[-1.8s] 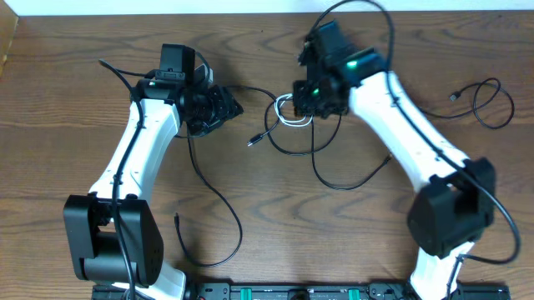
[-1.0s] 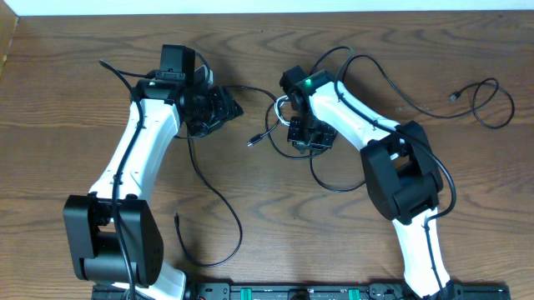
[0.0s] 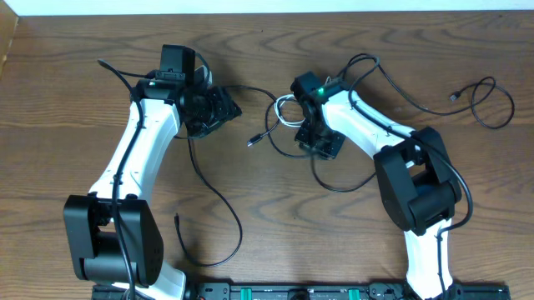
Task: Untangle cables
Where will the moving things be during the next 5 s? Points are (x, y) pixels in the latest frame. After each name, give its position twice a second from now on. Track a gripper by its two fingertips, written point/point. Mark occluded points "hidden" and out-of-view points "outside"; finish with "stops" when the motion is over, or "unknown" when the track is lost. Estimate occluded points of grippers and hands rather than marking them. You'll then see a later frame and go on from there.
white cable: (301, 107) (298, 108) (297, 110) (299, 110) (298, 111) (282, 112) (267, 115) (266, 118) stops
long black cable: (390, 118) (393, 114) (393, 108) (392, 105) (392, 104) (402, 102) (431, 123) (446, 145) stops
short black cable: (220, 170) (220, 170) (220, 170) (220, 170) (219, 171) (213, 174) (207, 176) stops
robot's left gripper: (221, 123)/(240, 112) (221, 123)/(240, 112) (221, 120)/(241, 108) (245, 125)/(268, 115) (267, 127)/(290, 120) (266, 125)/(267, 125) (250, 129)/(251, 129) stops
robot's right gripper: (312, 154)/(318, 156) (323, 150)/(323, 150) (328, 108)/(328, 108) (342, 99)/(342, 99) (342, 98)/(342, 98) (373, 76)/(373, 76) (460, 44)/(460, 44) (465, 74)/(465, 74) (430, 119)/(453, 125) (440, 154)/(467, 156) (484, 163)/(484, 163)

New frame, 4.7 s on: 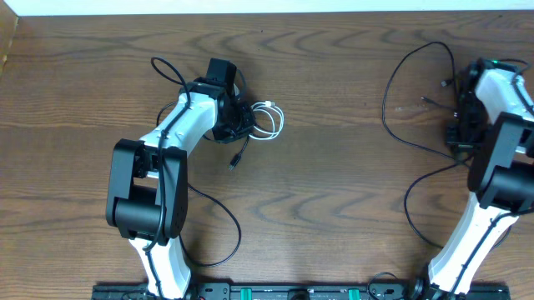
long black cable: (446, 148) (446, 148) (446, 148) (446, 148) (451, 143) (463, 101) (466, 97) stops
robot's left gripper: (248, 133)/(251, 132) (248, 133)/(251, 132) (248, 133)/(251, 132) (248, 133)/(251, 132) (248, 133)/(251, 131) (248, 131)/(252, 129) (248, 130)/(252, 129) (247, 116)/(249, 115) (240, 118)/(244, 116) (220, 117)/(229, 113) (214, 120)/(228, 114)
robot's right gripper: (462, 162)/(473, 163) (482, 159)/(482, 159) (476, 141)/(476, 141) (446, 164)/(446, 164) (470, 150)/(470, 150) (489, 106)/(489, 106) (495, 95)/(495, 95) (501, 79)/(512, 83) (402, 92)/(414, 95) (313, 106)/(327, 102) (267, 119)/(285, 108)

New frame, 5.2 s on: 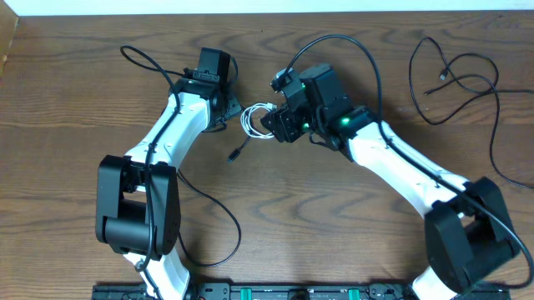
white cable: (262, 120) (262, 120) (262, 120) (262, 120) (262, 120) (262, 120) (262, 122) (251, 136) (263, 135) (286, 121) (314, 112)
short black cable: (207, 177) (207, 177) (207, 177) (207, 177) (207, 177) (207, 177) (207, 177) (207, 177) (209, 178) (214, 178) (219, 177)
robot's left gripper: (215, 115)/(230, 107) (220, 111)/(233, 102) (221, 116)/(235, 107) (233, 116)/(234, 115) (193, 126)/(198, 121) (179, 144)/(192, 134) (184, 164)/(197, 153) stops
robot's right gripper: (262, 122)/(280, 110) (258, 129)/(281, 115) (257, 130)/(280, 116) (256, 131)/(273, 120) (251, 132)/(267, 120) (243, 149)/(258, 132) (253, 140)/(253, 140) (252, 116)/(252, 116) (262, 89)/(262, 89) (295, 63)/(295, 63) (406, 22)/(406, 22)

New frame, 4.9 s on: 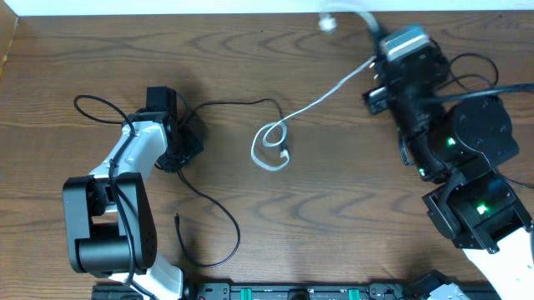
white cable: (304, 109) (357, 123) (360, 130) (394, 137) (429, 143) (457, 148) (456, 148) (464, 150) (472, 148) stops
short black cable: (218, 178) (224, 172) (207, 174) (201, 175) (196, 175) (191, 176) (191, 176) (193, 174) (201, 169) (228, 162) (236, 162)
robot's left gripper: (183, 162)/(196, 152) (180, 161)/(193, 150) (152, 170)/(163, 157) (137, 177)/(147, 162) (144, 174)/(154, 160) (145, 173)/(155, 158) (145, 172)/(154, 158) (150, 167)/(153, 162) (184, 153)/(188, 149) (221, 145)/(226, 142) (238, 144)/(242, 141)
robot's right gripper: (381, 26)/(381, 26) (507, 30)/(507, 30) (503, 32)/(503, 32) outside outside outside (515, 76)/(526, 77) (447, 67)/(463, 71) (353, 91)/(370, 90) (293, 125)/(312, 123) (276, 134)/(288, 133)

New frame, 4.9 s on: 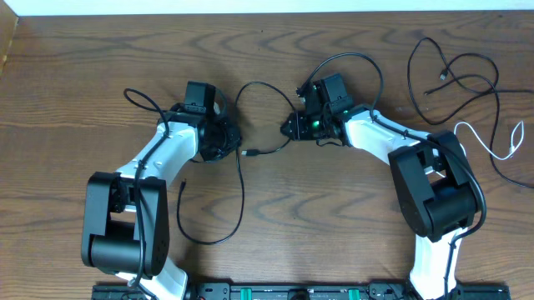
short black cable: (235, 163) (238, 159) (238, 159) (238, 159) (238, 158) (250, 155) (262, 154) (266, 154) (267, 154) (264, 152) (255, 150)
robot's left gripper: (235, 146)/(240, 143) (250, 135)/(252, 132) (232, 117)/(237, 110) (217, 129)/(234, 117) (237, 133)/(242, 131) (261, 133)/(263, 131) (268, 115)/(270, 113) (267, 114)/(268, 113) (267, 114)/(268, 113) (267, 115)/(268, 114) (261, 116)/(262, 115)
robot's right gripper: (281, 131)/(291, 131) (266, 143)/(276, 140) (262, 139)/(277, 139) (266, 129)/(284, 136) (266, 124)/(281, 130) (273, 128)/(273, 128) (266, 140)/(267, 140) (280, 134)/(280, 134) (269, 144)/(269, 144) (262, 141)/(262, 141) (254, 133)/(259, 136)

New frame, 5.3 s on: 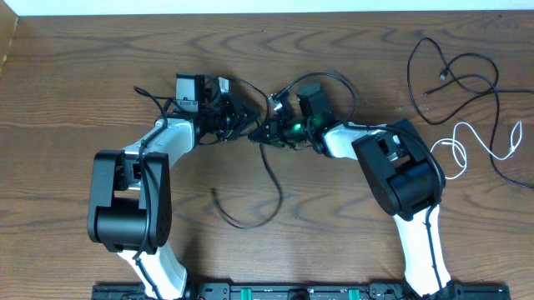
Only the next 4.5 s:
short black cable: (249, 148) (277, 140) (306, 133) (357, 124) (380, 115) (399, 113) (414, 113) stops
robot's left gripper: (258, 117)/(261, 113) (234, 114)/(247, 96) (219, 133)/(235, 113) (220, 136)/(237, 117) (232, 140)/(252, 123) (239, 141)/(261, 127) (236, 146)/(259, 131) (227, 148)/(256, 131) stops
robot's right gripper: (251, 138)/(251, 138) (270, 138)/(270, 138) (307, 109)/(307, 109) (384, 104)/(384, 104) (401, 99)/(401, 99) (449, 124)/(449, 124) (414, 116)/(441, 121) (423, 90)/(464, 97) stops

